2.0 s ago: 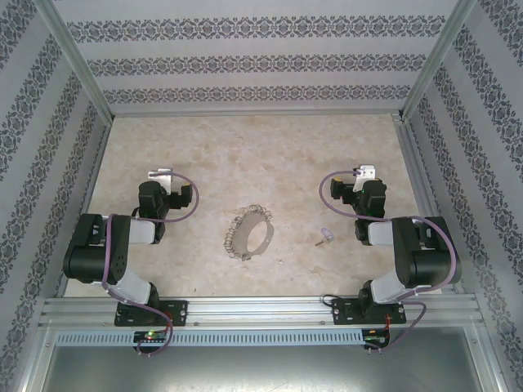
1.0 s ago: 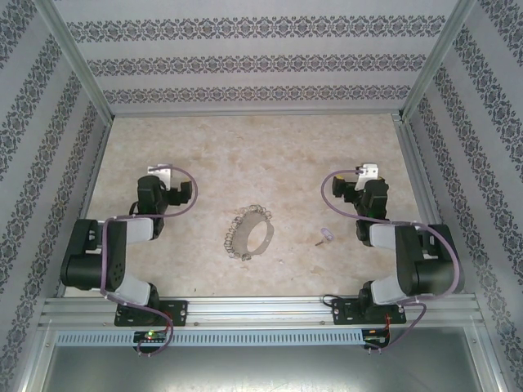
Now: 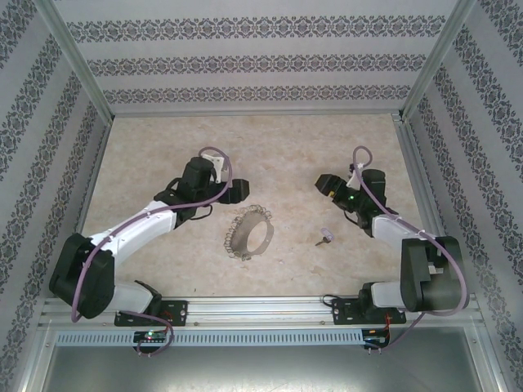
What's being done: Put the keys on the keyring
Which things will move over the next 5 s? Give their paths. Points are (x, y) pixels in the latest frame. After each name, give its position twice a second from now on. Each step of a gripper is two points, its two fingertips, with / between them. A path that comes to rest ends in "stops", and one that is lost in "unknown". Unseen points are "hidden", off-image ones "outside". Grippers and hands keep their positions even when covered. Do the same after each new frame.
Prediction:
robot's left gripper: (225, 184)/(246, 186) (259, 208)/(266, 210) (268, 215)/(273, 216) (266, 213)/(271, 215) (266, 214)/(271, 217) (264, 219)/(268, 222) (264, 214)/(269, 217) (261, 221)/(266, 225) (262, 223)/(267, 228) (267, 220)/(270, 224) (271, 221)/(271, 221)
robot's right gripper: (316, 180)/(326, 189) (285, 194)/(293, 200) (286, 194)/(294, 200) (288, 191)/(296, 197) (288, 190)/(297, 197) (288, 190)/(297, 197) (289, 191)/(297, 199) (290, 193)/(299, 199) (291, 195)/(300, 202) stops

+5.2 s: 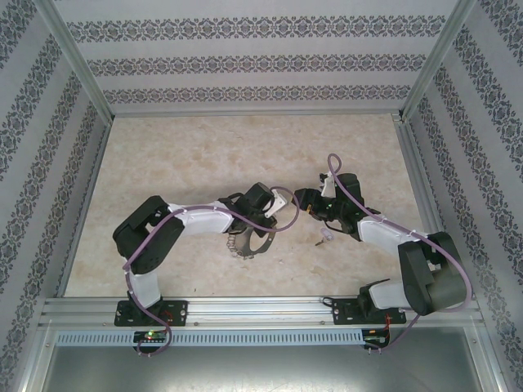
robot's left gripper: (269, 219)/(272, 222) (269, 216)/(275, 224) (270, 214)/(274, 218) (275, 215)/(275, 215) (259, 200)/(267, 205) (249, 198)/(260, 203) (241, 195)/(252, 200) (240, 196)/(252, 201) (241, 206)/(252, 211) (246, 210)/(257, 215) (243, 207)/(255, 212)
robot's right gripper: (291, 198)/(300, 204) (291, 198)/(300, 205) (291, 199)/(300, 205) (291, 199)/(300, 205) (283, 207)/(292, 214) (268, 215)/(278, 222) (267, 210)/(276, 218) (264, 204)/(273, 212) (262, 205)/(270, 212) (262, 205)/(270, 212) (270, 206)/(281, 210)

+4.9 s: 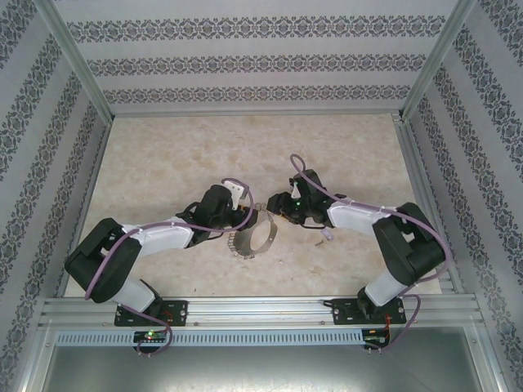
robot's left gripper: (244, 208)/(256, 213) (239, 199)/(253, 204) (236, 194)/(250, 198) (236, 194)/(250, 198) (235, 195)/(249, 199) (236, 195)/(249, 200) (236, 196)/(250, 200) (237, 196)/(250, 201) (237, 197)/(250, 201) (239, 198)/(252, 203) (244, 203)/(256, 209)
robot's right gripper: (268, 208)/(278, 213) (278, 207)/(287, 208) (272, 219)/(278, 219) (269, 217)/(275, 217) (269, 215)/(274, 216) (269, 215)/(273, 216) (273, 212)/(280, 215) (273, 213)/(278, 215) (273, 215)/(275, 216) stops

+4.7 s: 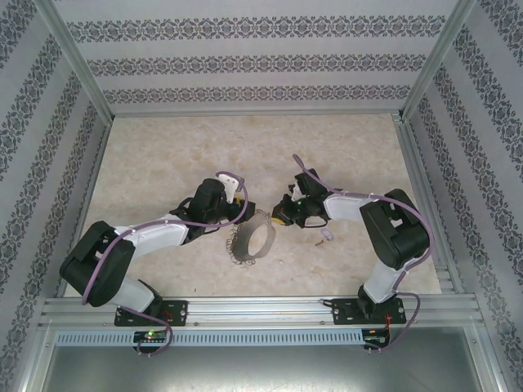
robot's left gripper: (241, 200)/(253, 205) (247, 209)/(258, 214) (249, 209)/(261, 212) (250, 211)/(261, 208) (251, 217)/(263, 213) (246, 203)/(259, 202) (241, 200)/(254, 202) (229, 196)/(244, 196) (228, 198)/(243, 198) (233, 203)/(247, 204) (252, 214)/(260, 217)
robot's right gripper: (272, 218)/(272, 218) (269, 214)/(269, 214) (275, 201)/(281, 209) (288, 203)/(298, 205) (282, 213)/(294, 211) (278, 210)/(289, 208) (270, 224)/(284, 218) (266, 219)/(279, 212) (268, 211)/(280, 206) (266, 212)/(277, 207) (274, 208)/(285, 206)

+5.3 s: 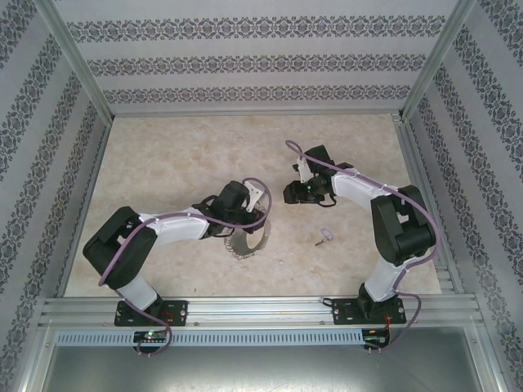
robot's left gripper: (259, 215)/(264, 218) (260, 218)/(265, 221) (263, 215)/(266, 217) (268, 213)/(268, 214) (263, 212)/(270, 218) (259, 211)/(267, 217) (264, 208)/(264, 208) (269, 210)/(269, 210) (274, 215)/(274, 215) stops
robot's right gripper: (286, 199)/(298, 199) (285, 199)/(296, 199) (284, 199)/(296, 199) (285, 198)/(296, 198) (285, 199)/(296, 200) (285, 198)/(296, 199) (285, 198)/(295, 199) (285, 198)/(296, 199) (286, 204)/(295, 204) (280, 207)/(286, 207) (277, 209)/(282, 208)

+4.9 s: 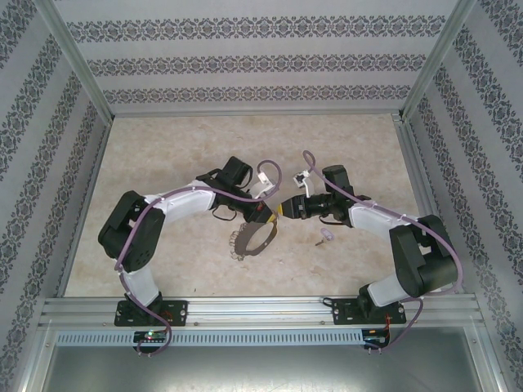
metal oval plate with keyrings: (254, 235) (254, 233) (254, 232) (254, 232) (255, 231) (255, 229) (257, 225) (257, 222) (257, 219) (261, 219) (262, 216)
robot's left gripper: (273, 218)/(273, 218) (272, 214)/(272, 214) (272, 214)/(272, 214) (271, 213)/(271, 213) (272, 212)/(272, 212) (270, 208)/(271, 210) (253, 180)/(260, 186) (259, 191)/(262, 193) (268, 196)/(270, 197) stops
robot's right gripper: (278, 209)/(282, 208) (275, 208)/(278, 208) (275, 209)/(278, 208) (278, 209)/(280, 208) (274, 213)/(277, 213) (275, 210)/(275, 210) (276, 203)/(276, 203) (274, 199)/(274, 199) (272, 196)/(272, 196) (272, 195)/(274, 195) (283, 188)/(286, 188)

